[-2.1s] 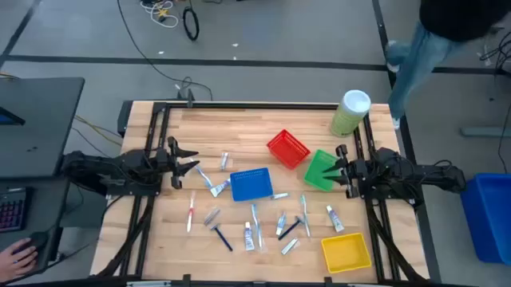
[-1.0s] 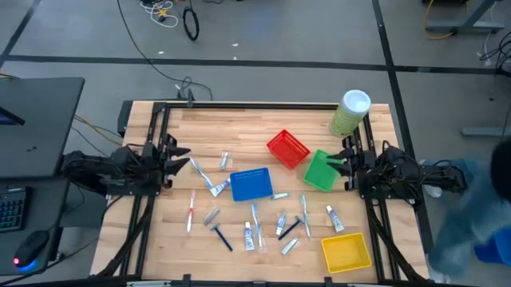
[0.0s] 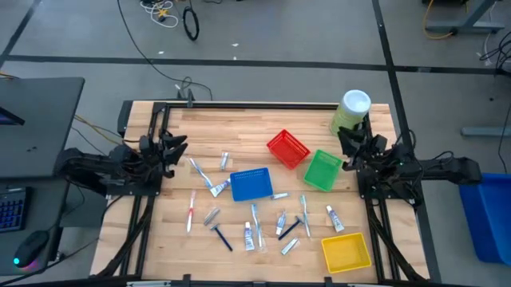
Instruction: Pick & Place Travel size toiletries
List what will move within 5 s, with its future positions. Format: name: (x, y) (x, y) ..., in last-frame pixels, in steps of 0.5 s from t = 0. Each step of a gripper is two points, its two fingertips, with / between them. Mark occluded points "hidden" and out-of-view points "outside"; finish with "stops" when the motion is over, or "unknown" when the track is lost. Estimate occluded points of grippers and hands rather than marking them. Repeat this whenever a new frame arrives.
white and blue toothpaste tube: (220, 188) (220, 188) (220, 188) (220, 188) (220, 188) (220, 188) (221, 188) (228, 185) (242, 178) (264, 171) (260, 180)
blue plastic basket: (252, 184) (252, 184) (252, 184) (252, 184) (252, 184) (253, 184) (253, 184) (259, 181) stops
robot's left gripper: (188, 137)/(188, 143) (211, 142)/(213, 149) (223, 167)/(226, 173) (224, 179)/(226, 186) (227, 182)/(230, 191) (225, 187)/(229, 195) (227, 188)/(228, 192) (234, 184)/(235, 186) (244, 177)/(245, 179) (271, 169)/(271, 171) (259, 176)/(261, 181)
robot's right gripper: (336, 132)/(337, 127) (292, 143)/(292, 137) (280, 170)/(280, 161) stops

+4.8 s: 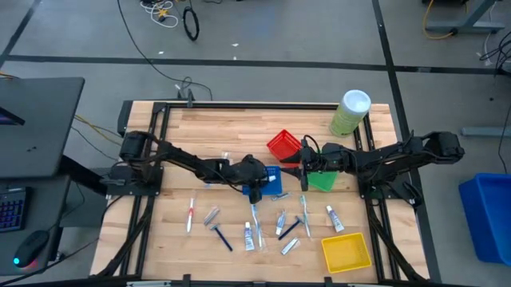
white and blue toothpaste tube: (265, 181) (252, 178) stops
small wrapped silver tube: (224, 161) (224, 161) (224, 161) hidden hidden hidden hidden (226, 159) (233, 154) (249, 152) (260, 158)
robot's left gripper: (268, 178)/(269, 181) (253, 176)/(255, 183) (248, 178)/(250, 184) (242, 169)/(244, 176) (221, 155)/(227, 160) (219, 158)/(225, 163) (220, 161)/(226, 164) (220, 163)/(223, 166) (224, 159)/(226, 161) (246, 155)/(247, 157) (254, 156)/(254, 159)
robot's right gripper: (280, 170)/(280, 162) (280, 170)/(280, 162) (280, 169)/(280, 162) (280, 170)/(280, 163) (280, 171)/(281, 163) (280, 172)/(281, 162) (280, 171)/(280, 162) (280, 171)/(280, 161) (280, 172)/(280, 161) (279, 169)/(280, 157) (271, 165)/(271, 150)

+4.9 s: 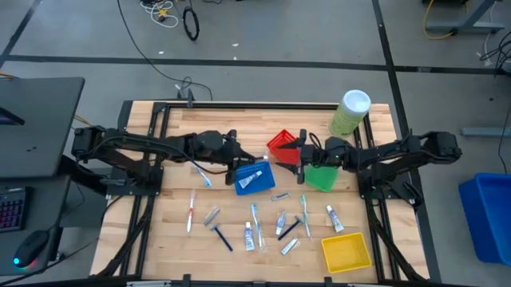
small wrapped silver tube: (260, 158) (259, 156) (258, 155) (259, 155) (255, 160) hidden hidden hidden hidden (294, 152) (294, 152)
robot's left gripper: (254, 158)/(254, 161) (253, 155)/(253, 158) (252, 154)/(252, 157) (251, 154)/(251, 157) (250, 153)/(251, 158) (249, 150)/(250, 156) stops
robot's right gripper: (275, 163)/(276, 148) (256, 164)/(256, 150) (256, 162)/(256, 152) (256, 160)/(256, 156) (257, 161)/(257, 158) (270, 150)/(271, 147) (288, 149)/(290, 146) (285, 146)/(290, 141) (275, 160)/(279, 150) (275, 183)/(274, 175) (280, 192)/(279, 184)

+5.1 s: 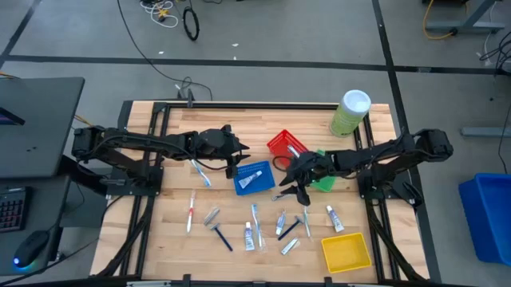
green and white toothbrush: (306, 215) (306, 215) (306, 215) (307, 216) (307, 218) (303, 214) (302, 179) (317, 158) stops
robot's right gripper: (282, 194)/(280, 186) (295, 207)/(296, 200) (304, 220)/(310, 217) (304, 215)/(310, 210) (304, 212)/(305, 211) (299, 210)/(299, 210) (300, 174)/(301, 174) (321, 152)/(321, 151) (322, 155)/(323, 154) (320, 154)/(325, 151) (310, 162)/(313, 159)

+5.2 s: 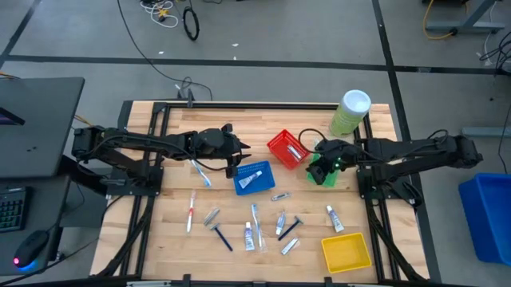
dark disposable razor: (291, 228) (291, 228) (291, 228) (291, 228) (291, 228) (291, 228) hidden hidden hidden (341, 253) (341, 253)
robot's left gripper: (250, 148)/(251, 154) (250, 148)/(251, 154) (250, 148)/(251, 154) (250, 148)/(251, 154) (250, 154)/(251, 159) (249, 160)/(251, 165) stops
robot's right gripper: (306, 170)/(309, 166) (289, 176)/(290, 171) (278, 217)/(276, 211) (287, 236)/(284, 228) (290, 233)/(288, 225) (290, 230)/(289, 227) (305, 234)/(305, 232) (350, 254)/(350, 252) (346, 252)/(347, 247) (333, 253)/(334, 248) (295, 220)/(296, 213)

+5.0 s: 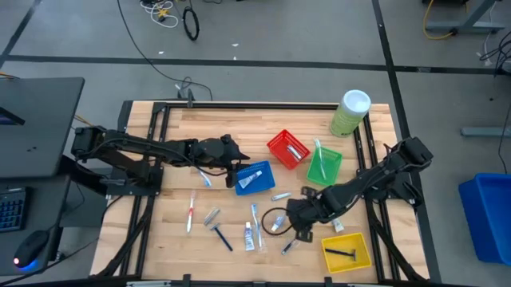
robot's left gripper: (250, 159)/(251, 165) (249, 164)/(250, 170) (225, 179)/(225, 185) (220, 178)/(221, 184) (227, 189)/(227, 195) (237, 196)/(237, 202) (247, 222)/(246, 229) (248, 232)/(245, 240) (251, 231)/(245, 240) (250, 231)/(245, 237) (252, 231)/(250, 233)
robot's right gripper: (295, 220)/(296, 213) (263, 213)/(264, 201) (263, 204)/(263, 195) (261, 199)/(260, 188) (261, 198)/(259, 187) (279, 219)/(274, 208) (282, 226)/(278, 216) stops

